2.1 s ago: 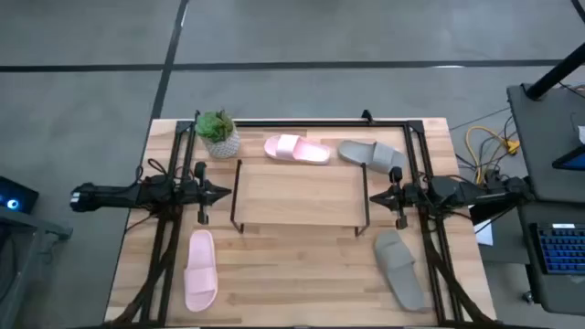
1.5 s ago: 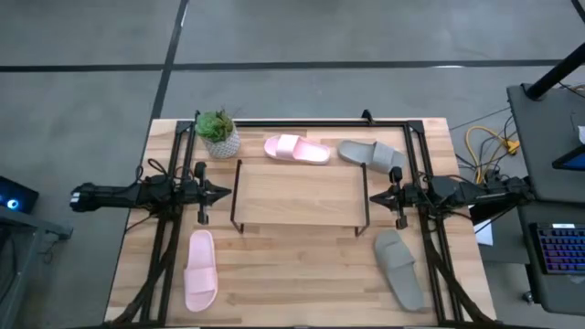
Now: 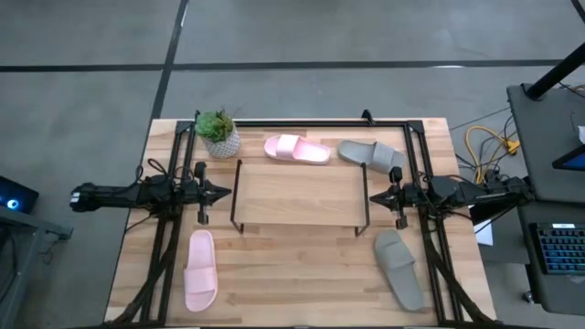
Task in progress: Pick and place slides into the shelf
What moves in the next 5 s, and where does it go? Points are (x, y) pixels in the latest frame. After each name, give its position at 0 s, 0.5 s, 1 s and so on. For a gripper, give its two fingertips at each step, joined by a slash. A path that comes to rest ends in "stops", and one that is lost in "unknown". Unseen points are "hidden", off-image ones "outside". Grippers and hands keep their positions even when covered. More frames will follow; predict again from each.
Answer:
robot's left gripper: (232, 192)/(232, 192) (232, 192)/(232, 192) (232, 192)/(232, 192) (232, 192)/(232, 192) (232, 191)/(232, 191) (221, 179)/(222, 181) (215, 176)/(214, 189) (222, 180)/(220, 193) (232, 182)/(231, 195) stops
robot's right gripper: (369, 199)/(369, 199) (369, 199)/(369, 199) (369, 199)/(369, 199) (369, 199)/(369, 199) (371, 195)/(371, 195) (380, 186)/(381, 182) (367, 190)/(365, 180) (361, 189)/(360, 180) (367, 185)/(366, 177) (376, 212)/(374, 204) (381, 233)/(378, 226)

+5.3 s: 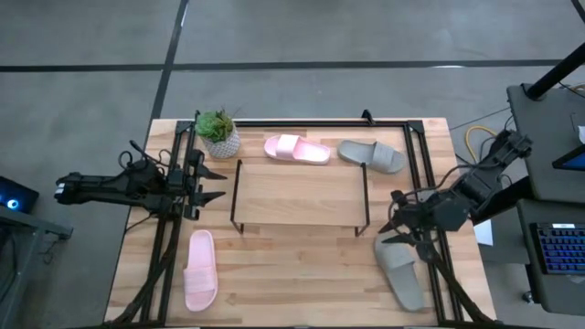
robot's right gripper: (381, 242)/(378, 235) (389, 251)/(387, 245) (403, 270)/(400, 263) (406, 281)/(403, 273) (411, 277)/(410, 270) (407, 279)/(407, 272) (403, 279)/(403, 268) (401, 272)/(401, 261) (399, 262)/(399, 252) (398, 261)/(399, 252) (396, 256)/(396, 250)

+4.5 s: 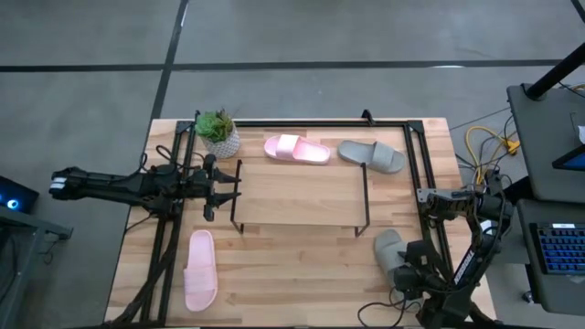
gray slide sandal: (399, 270) (399, 270) (400, 273) (401, 278) (401, 282) (395, 286) (383, 288) (378, 280) (367, 266) (362, 261) (361, 261)
robot's left gripper: (242, 181)/(242, 193) (242, 181)/(242, 193) (242, 181)/(242, 193) (242, 181)/(242, 193) (242, 181)/(242, 193) (242, 181)/(242, 193) (249, 186)/(248, 199) (261, 190)/(260, 203) (282, 200)/(277, 218) (306, 205)/(300, 222) (324, 217)/(315, 233)
robot's right gripper: (398, 261)/(399, 252) (396, 256)/(396, 250) (396, 255)/(396, 255) (397, 258)/(397, 258) (396, 262)/(396, 261) (390, 265)/(390, 265) (378, 269)/(379, 269) (373, 255)/(373, 255) (361, 236)/(361, 236) stops

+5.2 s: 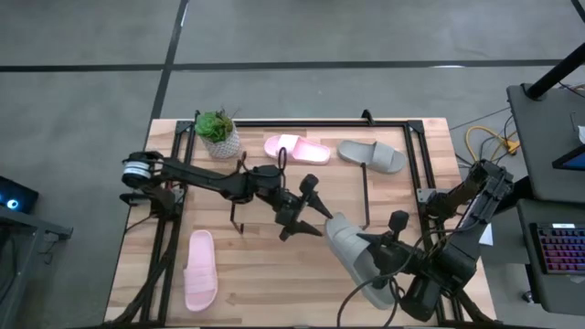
gray slide sandal: (360, 261) (359, 261) (356, 258) (352, 253) (330, 238) (305, 219) (302, 215) (302, 218) (293, 235) (302, 229) (305, 227)
robot's left gripper: (332, 218)/(323, 234) (338, 224)/(330, 238) (334, 231)/(333, 233) (328, 229)/(327, 230) (296, 221)/(295, 222) (269, 205)/(269, 207) (270, 203)/(270, 205) (267, 206)/(267, 207) (261, 215)/(261, 216) (269, 212)/(269, 213) (274, 209)/(274, 210)
robot's right gripper: (357, 235)/(357, 235) (356, 234)/(356, 234) (355, 232)/(355, 231) (354, 233)/(356, 228) (362, 226)/(365, 216) (362, 228)/(364, 219) (350, 232)/(354, 216) (347, 235)/(350, 219) (341, 254)/(341, 238) (327, 256)/(327, 240) (322, 250)/(321, 239)

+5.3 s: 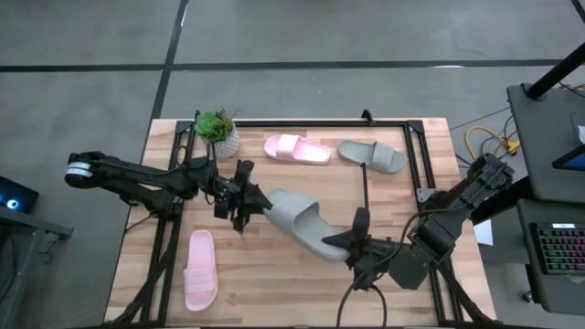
gray slide sandal: (307, 225) (313, 210) (314, 186) (308, 175) (308, 175) (303, 177) (301, 177) (293, 177) (285, 194) (286, 205) (291, 203)
robot's left gripper: (274, 210)/(273, 211) (275, 188)/(275, 199) (276, 187)/(276, 202) (293, 187)/(292, 201) (297, 180)/(296, 195) (303, 179)/(302, 196) (307, 184)/(306, 189) (300, 183)/(300, 186) (281, 210)/(280, 212) (288, 219)/(287, 220) (291, 218)/(289, 219)
robot's right gripper: (322, 244)/(322, 240) (326, 227)/(326, 225) (322, 202)/(323, 199) (315, 192)/(315, 189) (315, 192)/(315, 189) (312, 191)/(312, 189) (309, 193)/(309, 191) (310, 201)/(311, 190) (327, 208)/(329, 194) (313, 200)/(314, 187) (308, 200)/(308, 187)

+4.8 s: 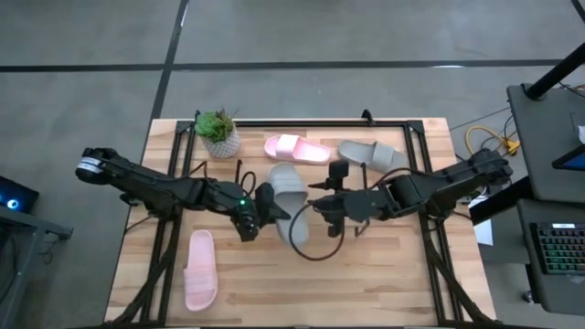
gray slide sandal: (289, 204) (294, 203) (295, 203) (298, 195) (301, 186) (303, 178) (301, 162) (296, 159) stops
robot's left gripper: (289, 218)/(288, 219) (295, 217)/(294, 219) (296, 218)/(295, 219) (296, 217)/(295, 218) (298, 212)/(296, 215) (292, 202)/(289, 216) (286, 195)/(286, 208) (288, 189)/(288, 201) (284, 176)/(286, 188) (294, 180)/(294, 192) (295, 185)/(295, 188)
robot's right gripper: (308, 200)/(309, 187) (306, 201)/(306, 189) (308, 192)/(308, 180) (306, 189)/(306, 180) (307, 180)/(307, 179) (316, 159)/(316, 159) (315, 148)/(315, 148) (309, 145)/(309, 145) stops

